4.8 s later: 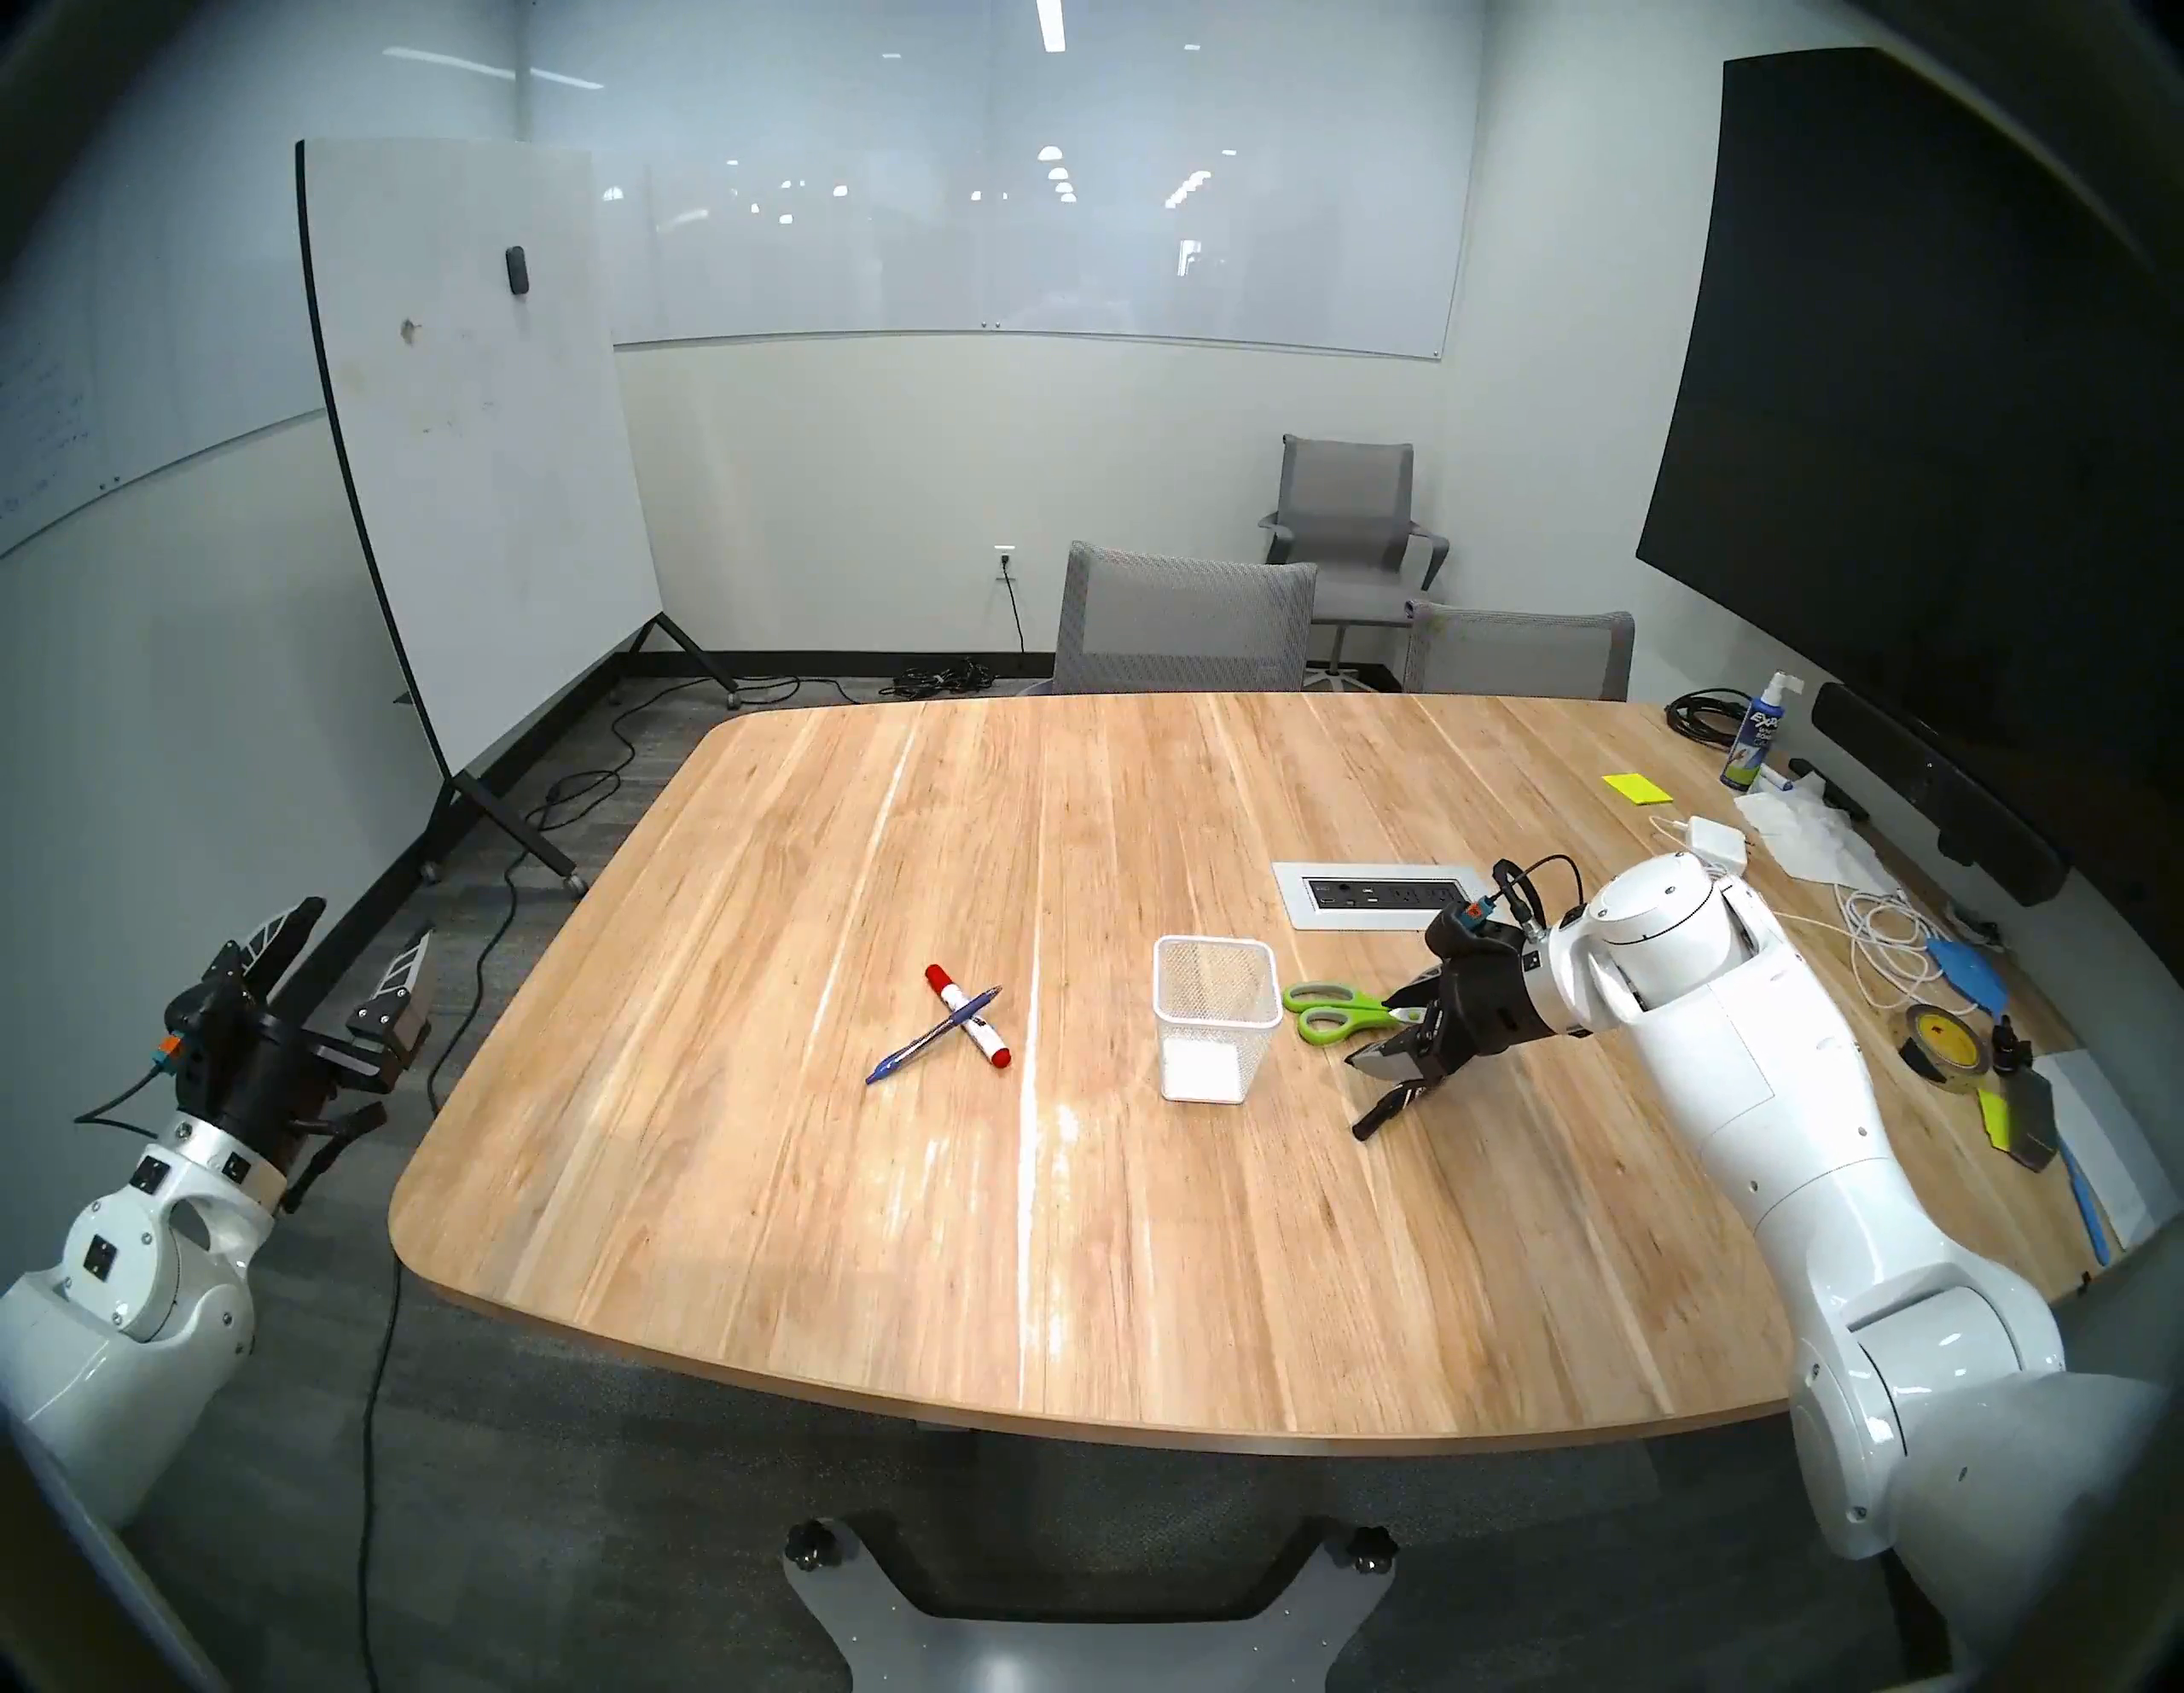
robot's right gripper: (1388, 1006)/(1351, 1059) (1371, 970)/(1333, 1023) (1351, 976)/(1315, 1036) (1352, 984)/(1317, 1044) (1345, 1008)/(1307, 1066) (1339, 1017)/(1301, 1076) (1328, 1031)/(1289, 1087) (1321, 1027)/(1283, 1083) (1316, 1021)/(1278, 1077) (1302, 1034)/(1300, 1036) (1329, 996)/(1327, 998)

